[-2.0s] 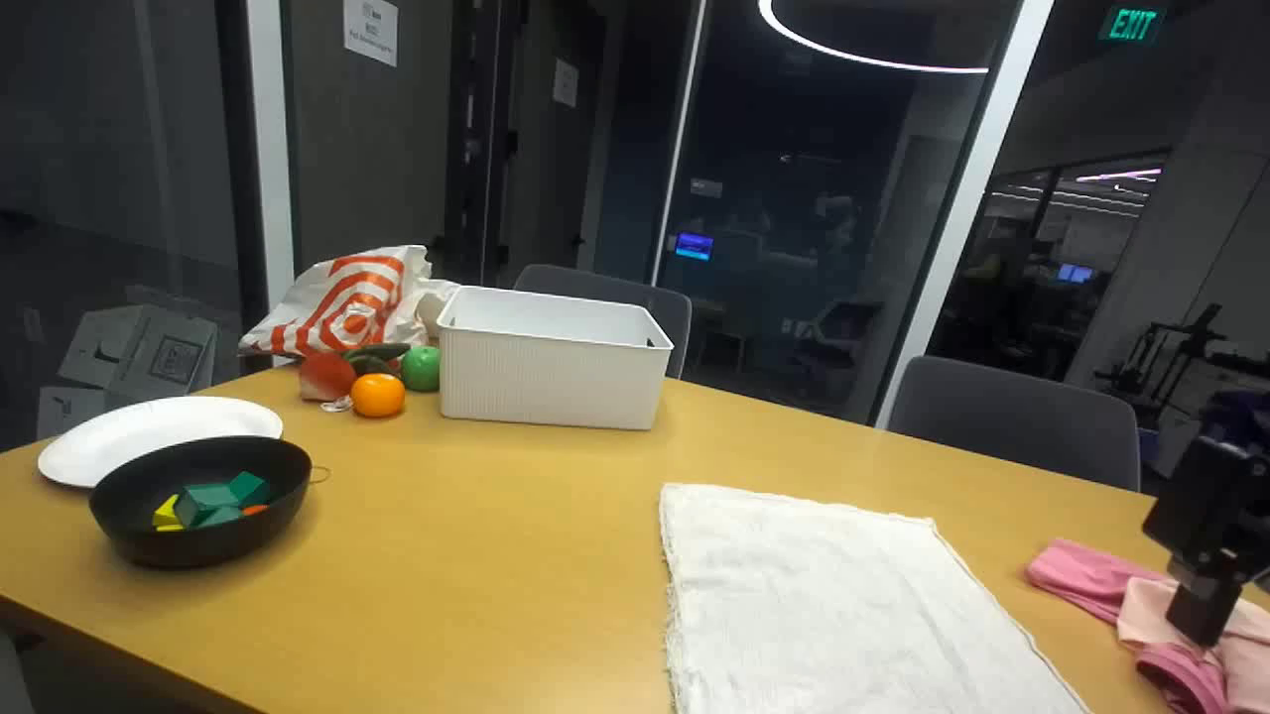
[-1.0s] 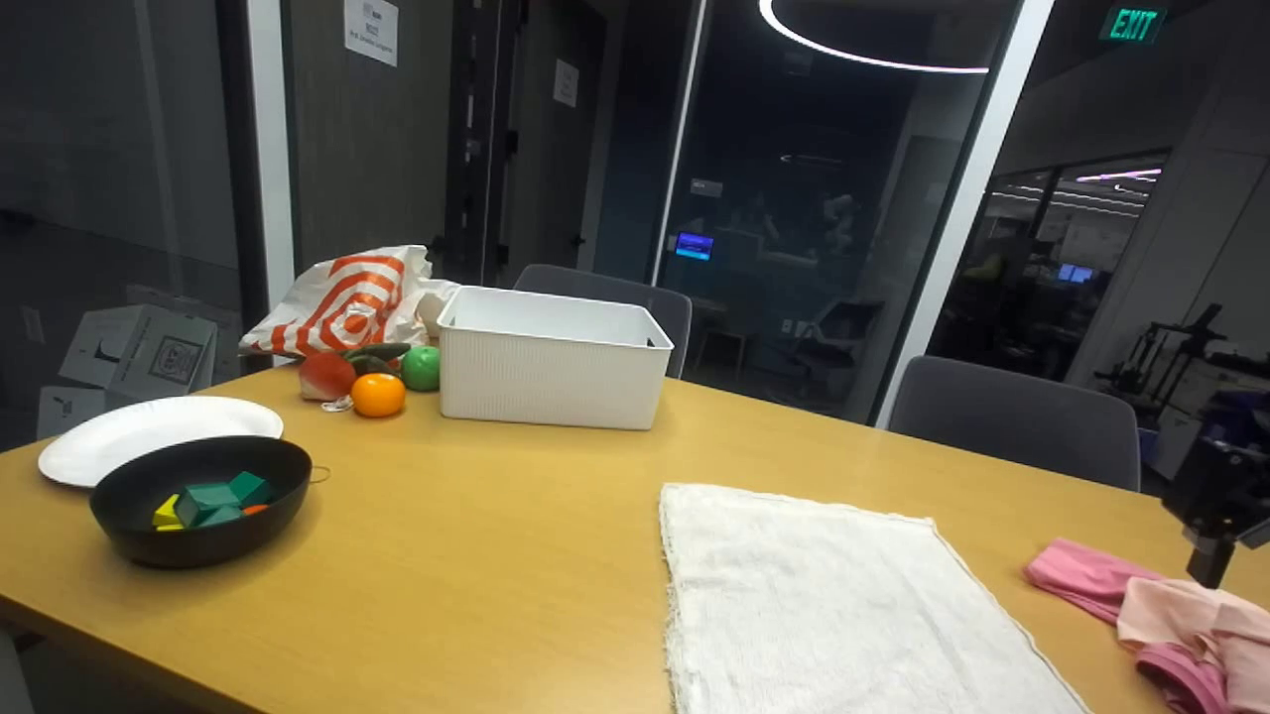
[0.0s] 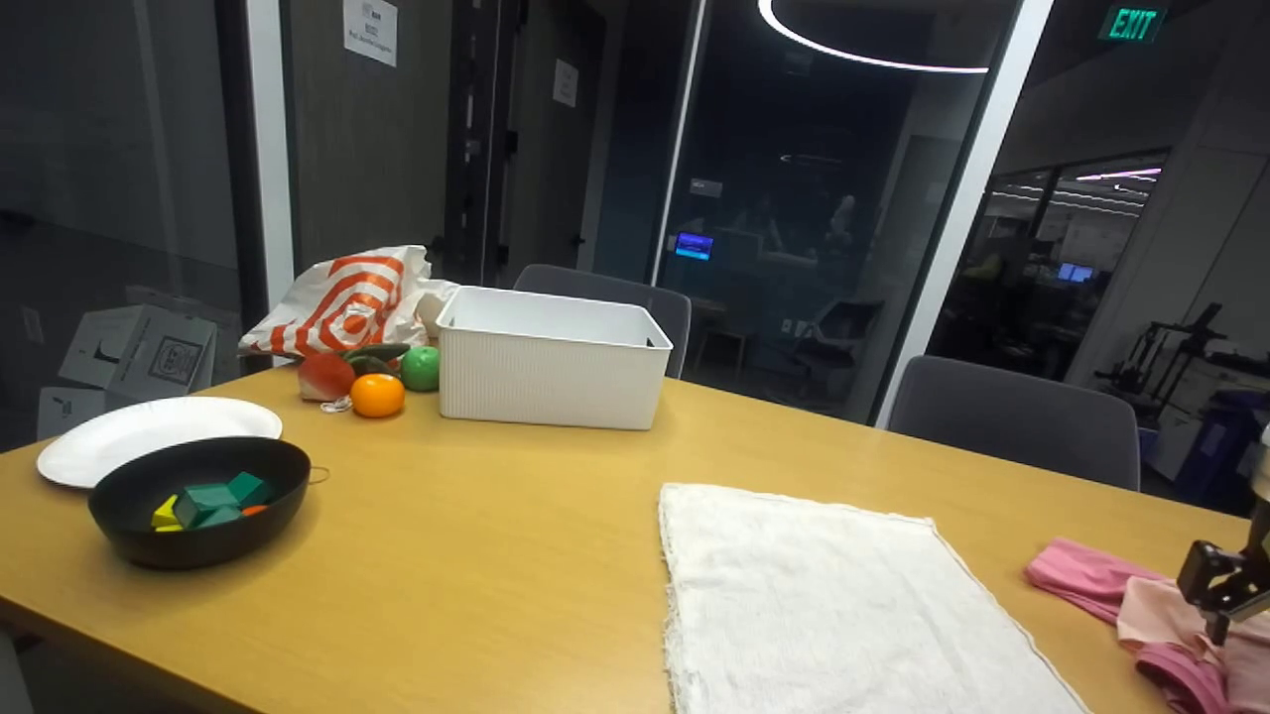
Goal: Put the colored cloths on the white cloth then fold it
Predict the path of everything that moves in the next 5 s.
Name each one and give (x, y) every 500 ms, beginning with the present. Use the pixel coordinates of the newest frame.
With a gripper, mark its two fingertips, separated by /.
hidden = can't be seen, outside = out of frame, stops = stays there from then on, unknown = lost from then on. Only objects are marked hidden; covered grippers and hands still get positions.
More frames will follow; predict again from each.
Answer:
peach cloth: (1215, 639) (1215, 639) (1214, 637) (1206, 590) (1185, 458) (1039, 344) (929, 427) (907, 514) (890, 564) (880, 597) (875, 599)
gripper: outside/(1221, 642) outside/(1237, 677) outside/(1254, 686) outside/(1268, 595) (1237, 387)/(1211, 381) (1097, 242)/(1075, 238) (974, 318)/(955, 315) (950, 445)/(931, 444) (896, 503)/(879, 502) (872, 570)/(856, 567) (848, 593)/(828, 586)

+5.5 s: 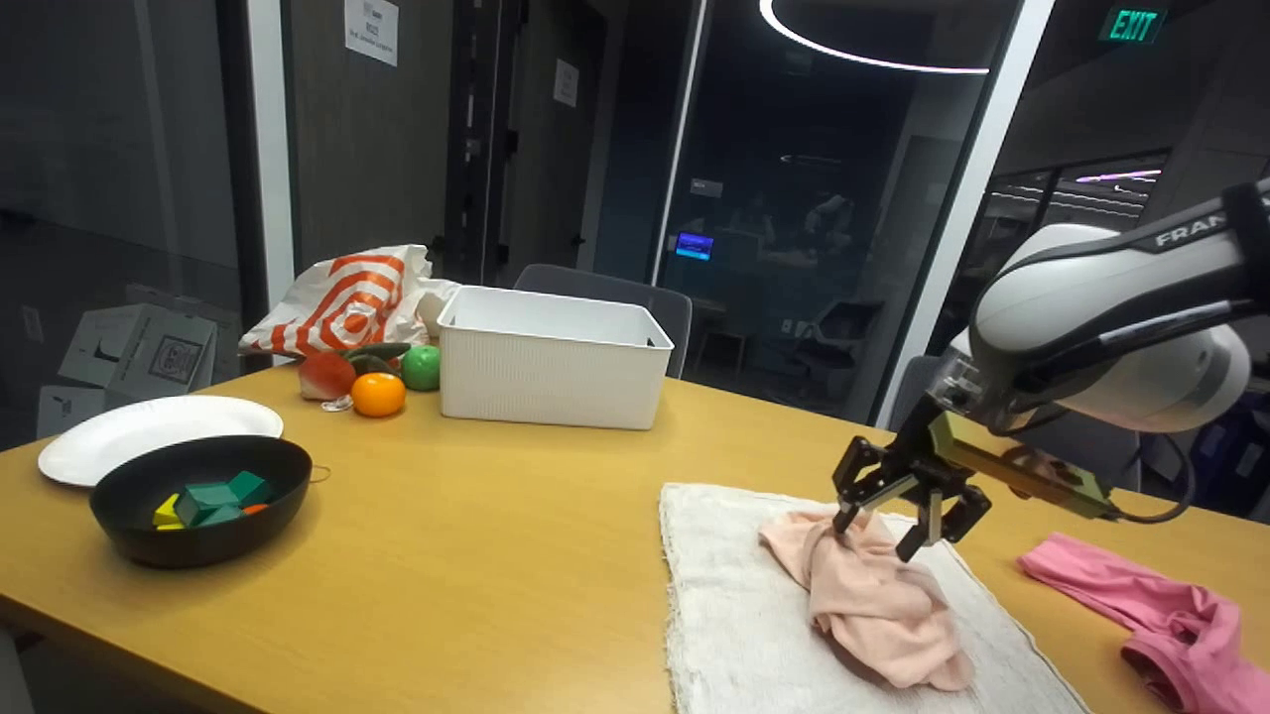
pink cloth: (1161, 619) (1161, 619) (1161, 619) (1160, 620) (1158, 626) (1153, 624) (1162, 586) (1148, 489) (1099, 382) (984, 369) (870, 478)
gripper: (900, 554)/(841, 530) (1063, 512)/(979, 478) (1209, 562)/(1103, 525) (1265, 653)/(1149, 609) (1228, 712)/(1135, 666) (1177, 703)/(1148, 686) (1212, 610)/(1211, 610) (1240, 406)/(1239, 406) (1186, 264)/(1182, 264) (1066, 272)/(1063, 272) (904, 395)/(901, 394)

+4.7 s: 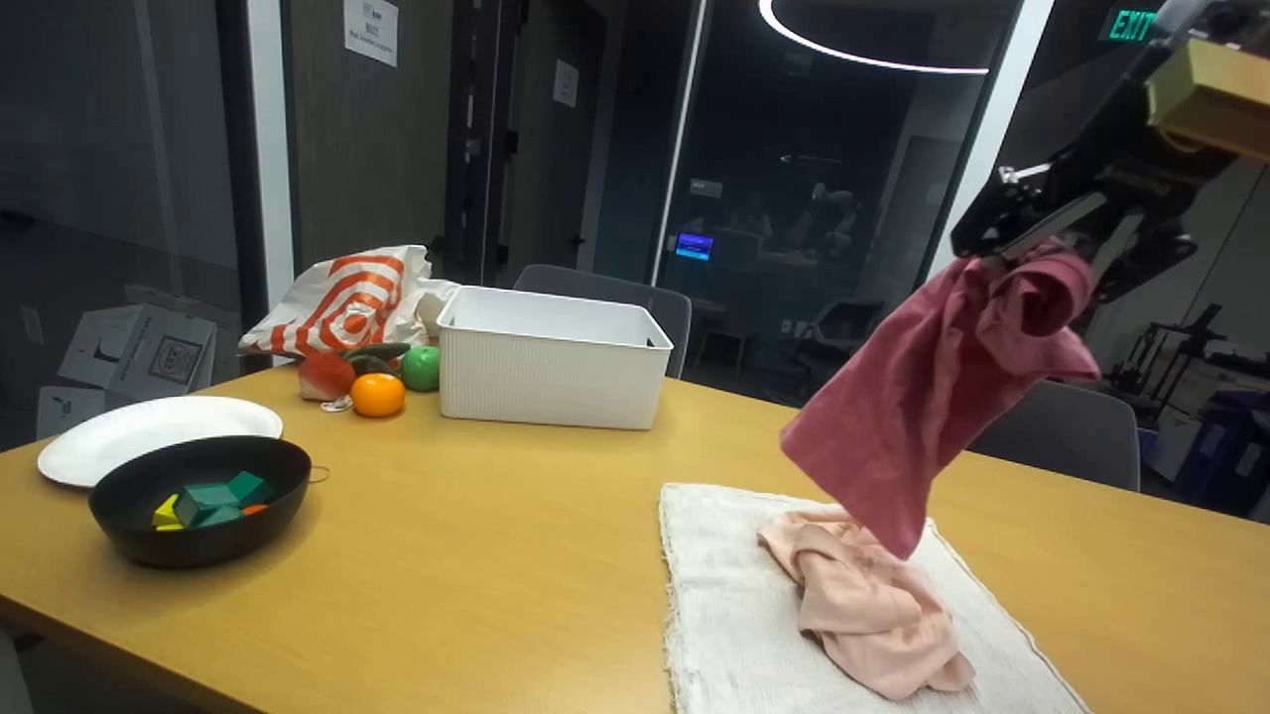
pink cloth: (931, 385) (840, 524) (829, 541) (840, 515) (830, 527) (819, 541) stops
gripper: (1002, 306)/(1000, 305) (903, 454)/(901, 454) (919, 476)/(919, 476) (954, 433)/(954, 433) (959, 485)/(958, 485) (901, 529)/(900, 529) (877, 558)/(875, 558) (845, 602)/(844, 602) (870, 574)/(840, 568) (968, 486)/(882, 466) (1098, 512)/(984, 488)

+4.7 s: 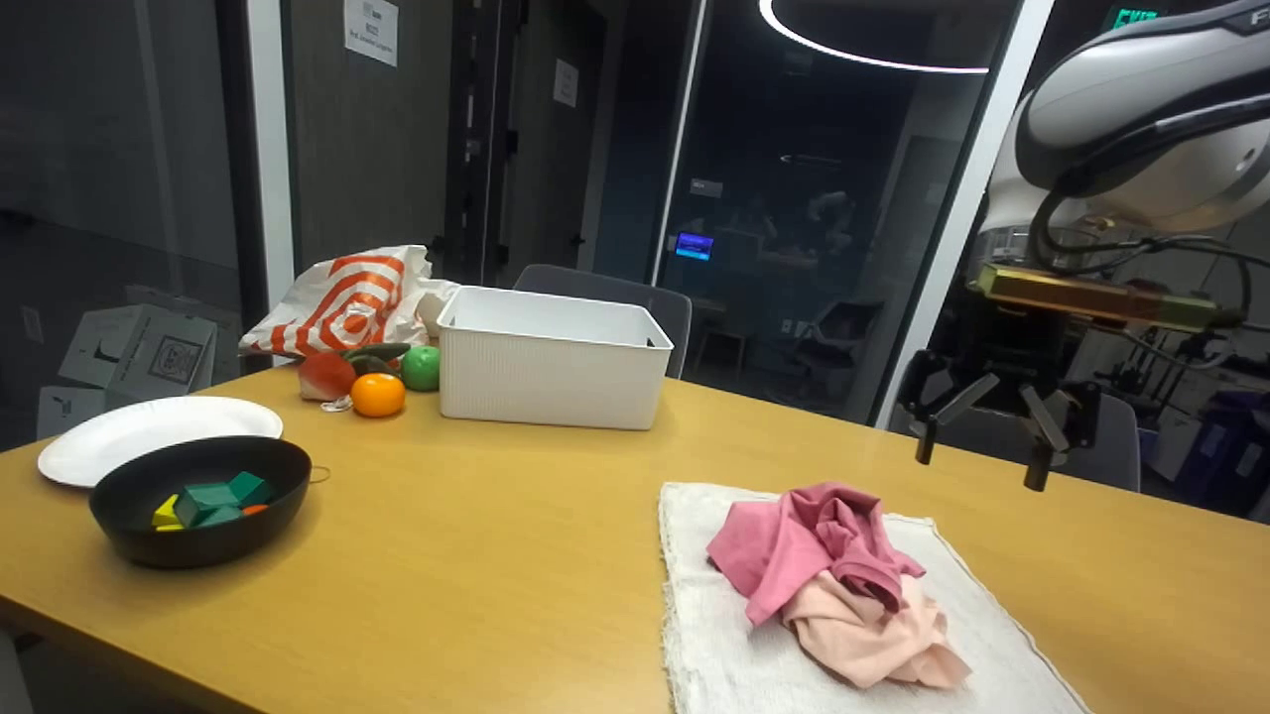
peach cloth: (867, 611) (867, 611) (867, 611) (867, 611) (867, 611) (867, 611) (874, 612) (889, 618) (944, 642) (1005, 662) (1033, 660)
pink cloth: (816, 549) (816, 549) (816, 549) (816, 549) (816, 549) (816, 549) (816, 551) (825, 557) (874, 578) (930, 599) (957, 604)
white cloth: (847, 617) (847, 617) (847, 617) (847, 617) (847, 617) (847, 617) (853, 617) (868, 620) (912, 630) (970, 637) (1011, 628)
gripper: (1029, 487)/(926, 465) (1117, 512)/(1000, 487) (1115, 553)/(1001, 530) (1137, 640)/(1038, 623) outside outside outside outside outside outside (1227, 573)/(1213, 573)

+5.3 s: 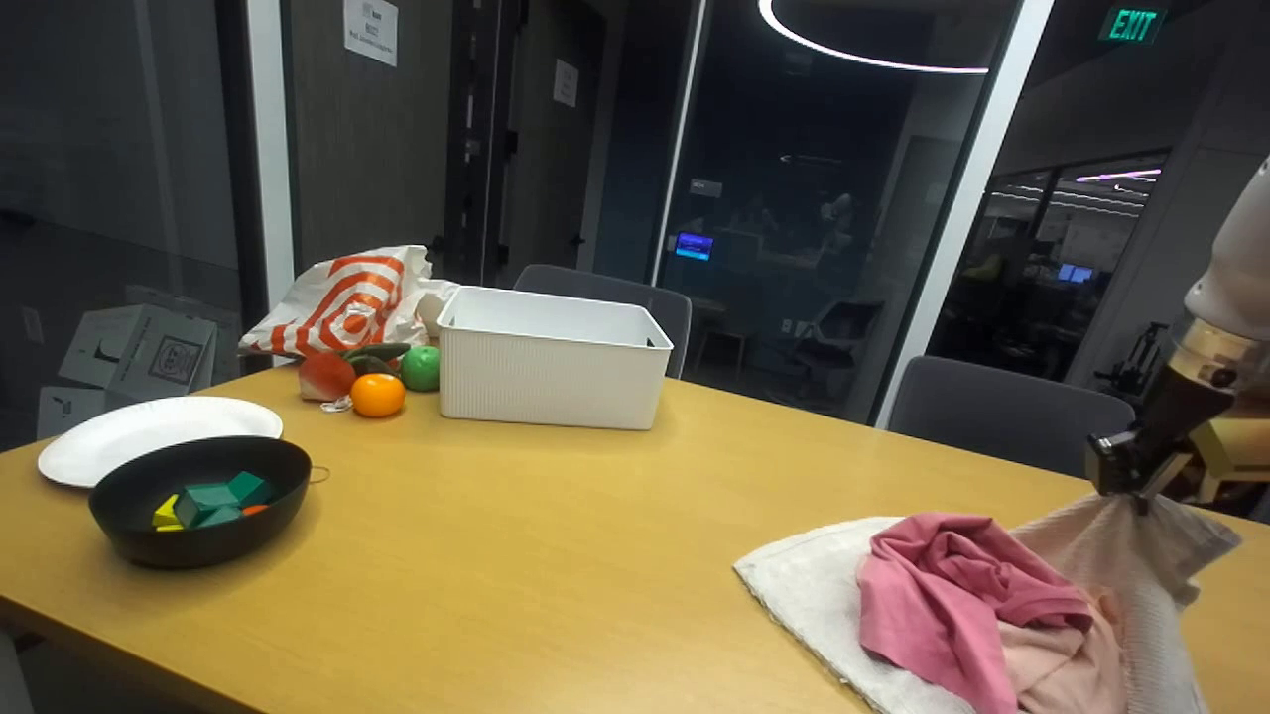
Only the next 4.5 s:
peach cloth: (1036, 655) (993, 630) (940, 625) (893, 625) (902, 625) (944, 627) (992, 628) (1006, 625) hidden hidden
pink cloth: (962, 601) (918, 585) (884, 591) (867, 605) (879, 605) (921, 609) (970, 611) (987, 608) stops
white cloth: (1002, 615) (961, 607) (912, 616) (879, 623) (886, 622) (928, 625) (980, 625) (999, 617) stops
gripper: (1149, 512)/(1136, 512) (1000, 456)/(990, 456) (851, 513)/(843, 514) (776, 571)/(769, 571) (804, 582)/(793, 584) (848, 593)/(803, 596) (907, 601)/(844, 599) (986, 541)/(916, 531) (1129, 481)/(1037, 462) (1162, 483)/(1062, 463)

